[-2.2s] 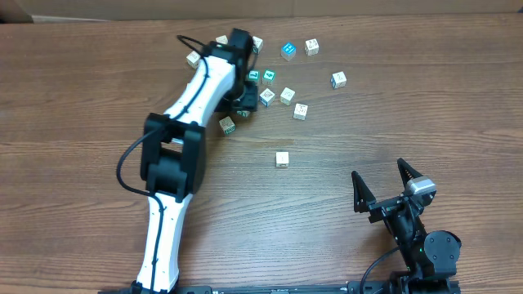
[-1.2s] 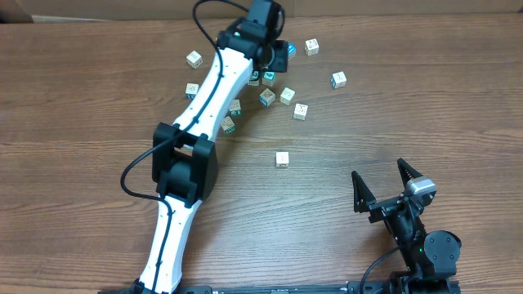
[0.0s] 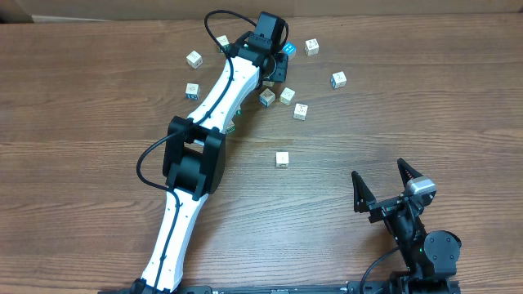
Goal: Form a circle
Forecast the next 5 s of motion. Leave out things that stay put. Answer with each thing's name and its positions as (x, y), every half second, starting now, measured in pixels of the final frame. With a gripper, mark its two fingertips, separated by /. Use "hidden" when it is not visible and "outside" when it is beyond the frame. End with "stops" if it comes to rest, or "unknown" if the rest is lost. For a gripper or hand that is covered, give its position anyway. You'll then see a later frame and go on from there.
green number 4 block: (269, 79) (272, 82) (273, 82) hidden hidden hidden hidden (254, 78) (255, 103) (259, 130) (262, 146)
robot's left gripper: (265, 69)/(282, 70) (262, 69)/(285, 71) (264, 70)/(283, 72) (265, 73)/(283, 75) (265, 75)/(280, 77) (265, 78)/(277, 79) (262, 78)/(269, 80) (254, 51)/(262, 52) (252, 98)/(260, 99) (255, 123)/(262, 124) (259, 149)/(266, 149)

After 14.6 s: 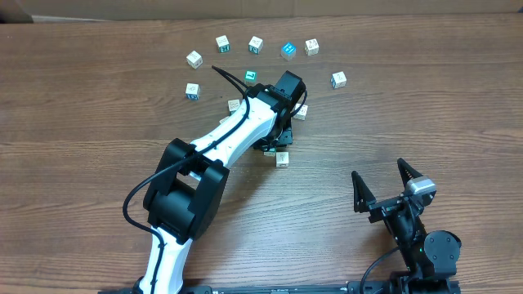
robot's left gripper: (264, 144)/(275, 143) (262, 144)/(278, 142) (254, 137)/(282, 134) (237, 127)/(272, 122) stops

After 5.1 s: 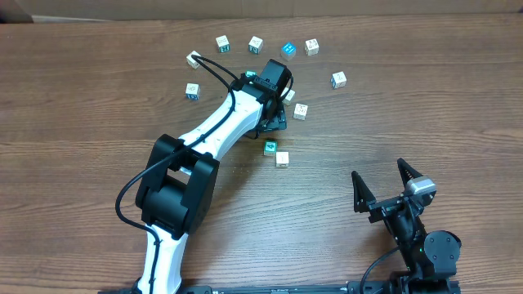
robot's left gripper: (237, 127)/(272, 122) (237, 127)/(272, 122) (237, 127)/(272, 122) (237, 127)/(272, 122) (237, 124)/(272, 119) (238, 93)/(248, 93) (233, 93)/(238, 93) (259, 118)/(276, 119) (261, 135)/(279, 136) (260, 142)/(275, 141) (261, 142)/(274, 141)

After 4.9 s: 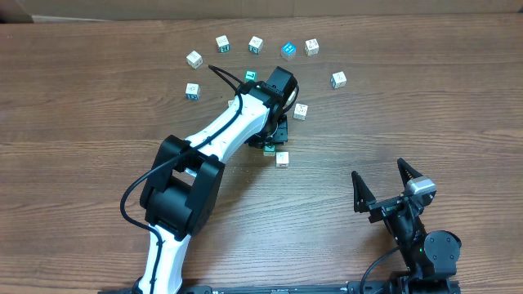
robot's left gripper: (261, 142)/(274, 141) (261, 144)/(273, 142) (262, 144)/(272, 143) (263, 145)/(274, 143) (258, 146)/(279, 142) (238, 117)/(269, 109) (216, 115)/(251, 104) stops

